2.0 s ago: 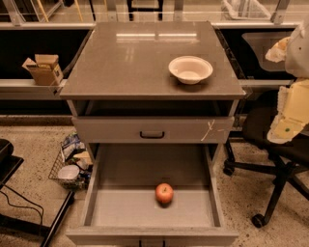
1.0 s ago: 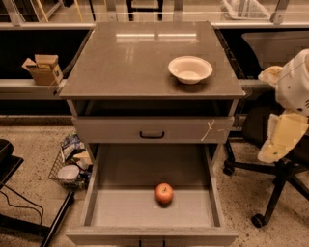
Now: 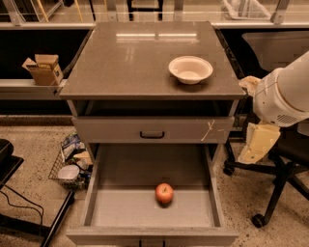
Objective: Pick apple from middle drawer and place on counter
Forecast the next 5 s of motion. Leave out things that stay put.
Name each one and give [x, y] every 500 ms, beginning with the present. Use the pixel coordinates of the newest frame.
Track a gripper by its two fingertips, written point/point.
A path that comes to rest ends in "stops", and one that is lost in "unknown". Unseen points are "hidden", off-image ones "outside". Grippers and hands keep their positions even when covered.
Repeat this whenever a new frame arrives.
red apple: [164, 193] [164, 193] [164, 193] [164, 193] [164, 193] [164, 193] [164, 193] [164, 193] [161, 193] [154, 191] [147, 165]
robot gripper with yellow fingers: [243, 161]/[240, 84] [217, 186]/[217, 116] [194, 203]/[196, 141] [178, 212]/[182, 156] [173, 213]/[178, 160] [169, 215]/[174, 165] [168, 218]/[173, 171] [165, 214]/[169, 177] [156, 204]/[157, 183] [149, 203]/[149, 181] [144, 178]/[141, 156]

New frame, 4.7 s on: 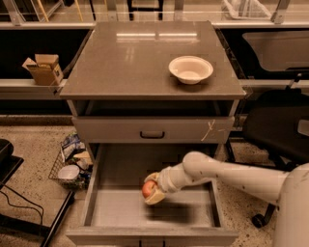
red apple: [151, 190] [145, 153] [139, 115] [132, 76] [124, 58] [119, 55] [118, 60] stops
robot gripper with yellow fingers: [147, 202]/[146, 180] [142, 166]/[138, 143] [137, 130]/[130, 106] [131, 92]/[122, 65] [121, 72]/[116, 48] [114, 67]/[113, 44] [112, 71]/[114, 49] [113, 71]/[114, 49] [113, 72]/[115, 46] [114, 77]/[117, 40] [115, 78]/[118, 34]

